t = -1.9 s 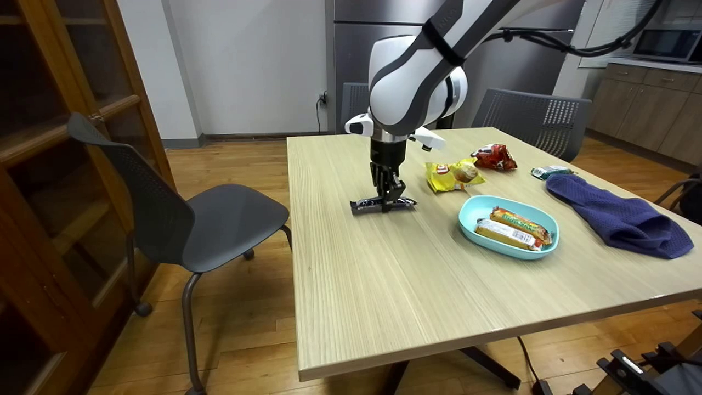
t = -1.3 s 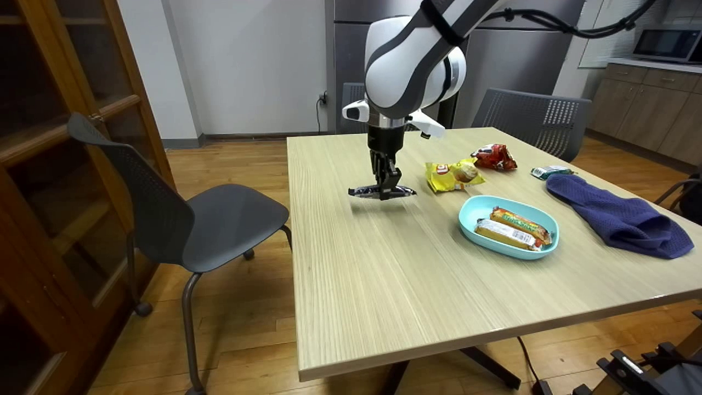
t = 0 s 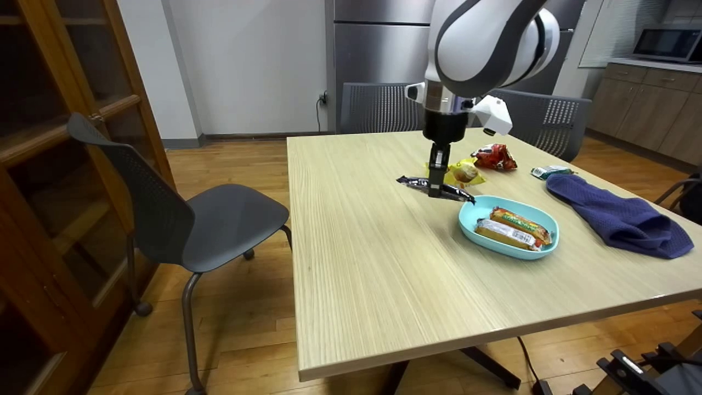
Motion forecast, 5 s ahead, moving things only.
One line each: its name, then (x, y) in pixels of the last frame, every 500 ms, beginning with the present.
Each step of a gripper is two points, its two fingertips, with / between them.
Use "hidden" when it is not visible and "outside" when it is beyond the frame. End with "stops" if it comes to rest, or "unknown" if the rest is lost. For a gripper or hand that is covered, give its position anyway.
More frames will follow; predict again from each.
dark wrapped snack bar: (435, 189) (484, 195) (514, 196) (522, 197) (518, 206) stops
gripper: (433, 191)/(432, 195) (483, 197)/(484, 202) (512, 197)/(512, 202) (520, 196)/(520, 201) (522, 196)/(523, 202) (524, 185)/(525, 205) (523, 180)/(524, 203) (537, 169)/(534, 191) (569, 160)/(560, 179) (570, 158)/(561, 178) (562, 155)/(540, 167)

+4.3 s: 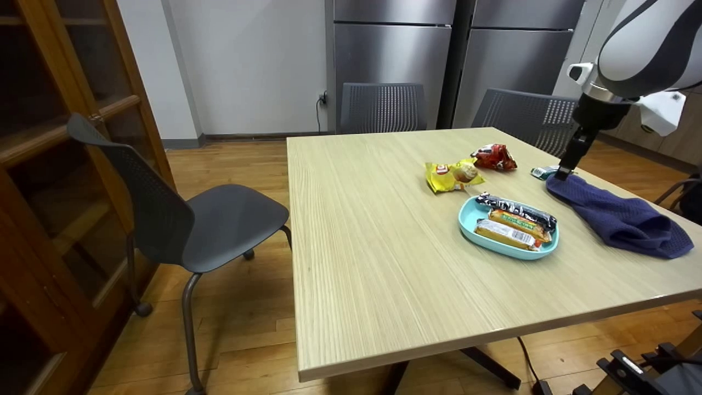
gripper: (570, 158)/(561, 178) (568, 160)/(554, 177) (561, 146)/(533, 152) (574, 140)/(540, 138) (583, 147)/(546, 141) (582, 147)/(545, 141) (584, 149)/(547, 141) (586, 154)/(551, 143) (581, 162)/(549, 150) (577, 166)/(547, 154) (577, 170)/(546, 158)

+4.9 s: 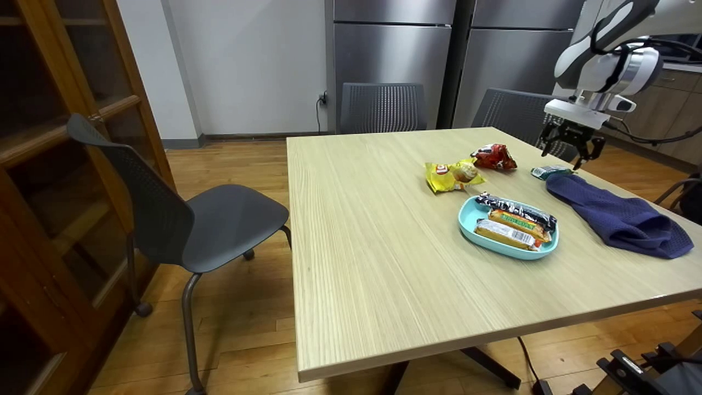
green wrapped snack bar: (553, 172) (553, 172) (553, 172) (553, 172) (553, 172) (554, 170) (559, 155) (563, 148) (567, 147) (570, 149) (575, 156)
gripper: (576, 169)/(546, 157) (577, 175)/(546, 163) (577, 171)/(547, 160) (578, 177)/(548, 166) (571, 176)/(552, 169) (567, 174)/(554, 169) (571, 155)/(558, 150) (575, 146)/(561, 141) (579, 145)/(564, 141) (580, 147)/(563, 144) (580, 152)/(563, 152)

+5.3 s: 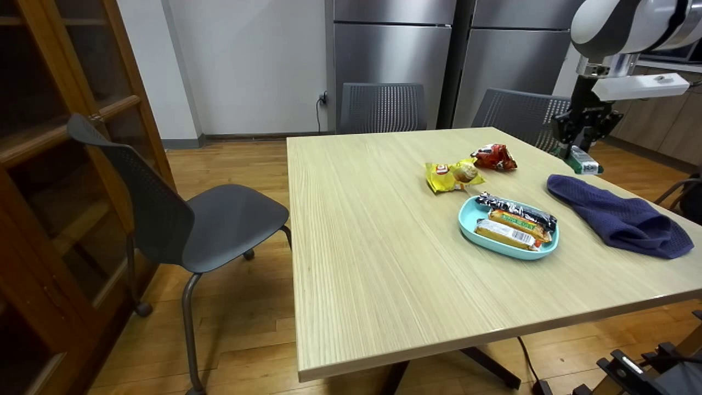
green wrapped snack bar: (579, 160) (572, 172) (552, 184) (552, 200) (547, 212) (532, 216) (523, 215) (513, 218) (508, 221) stops
gripper: (581, 155)/(565, 157) (569, 165)/(558, 170) (546, 177)/(538, 183) (543, 194)/(539, 201) (535, 205)/(534, 213) (521, 209)/(520, 218) (511, 207)/(511, 216) (503, 206)/(503, 214) (503, 197)/(502, 214) (514, 190)/(510, 208) (546, 174)/(536, 188)

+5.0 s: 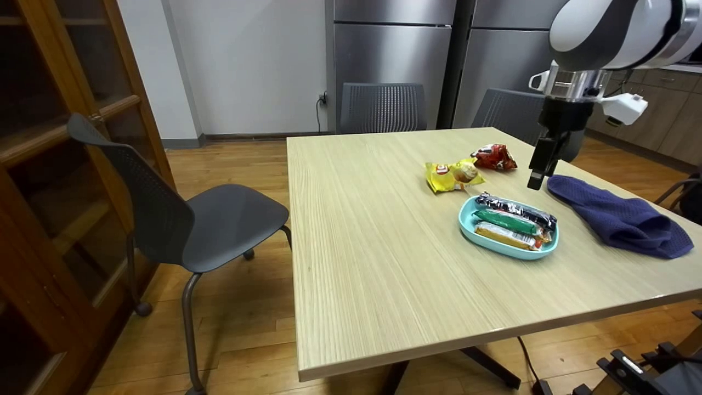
gripper: (546, 174)/(536, 188) (588, 170)/(572, 180) (619, 183)/(589, 186) (637, 196)/(599, 194) (655, 201)/(613, 198) (652, 205)/(607, 197) (651, 205)/(607, 197) (661, 214)/(615, 205) (662, 219)/(615, 205) (659, 224)/(612, 209) (655, 226)/(609, 211)

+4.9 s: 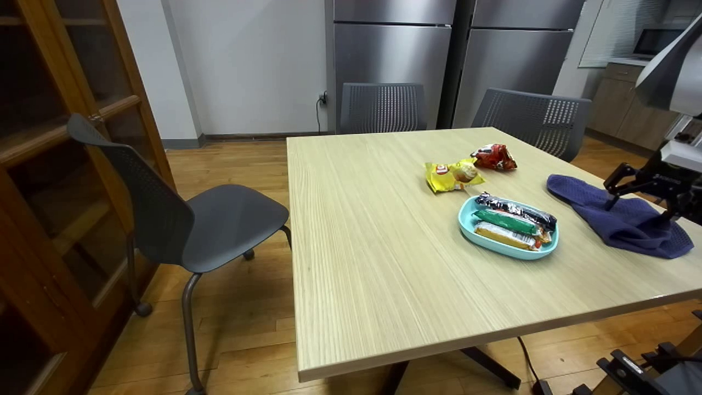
dark blue towel: (621, 217) (621, 217) (622, 218) (622, 218) (620, 216) (616, 216) (612, 216) (604, 216) (591, 216) (578, 216) (568, 217)
gripper: (656, 226)/(609, 211) (645, 226)/(611, 215) (630, 223)/(623, 221) (628, 221)/(627, 221) (612, 201)/(611, 200) (592, 187)/(591, 187) (579, 181)/(578, 180) (552, 178)/(551, 177) (531, 178)/(529, 178) (509, 177)/(508, 177) (489, 178)/(488, 178)

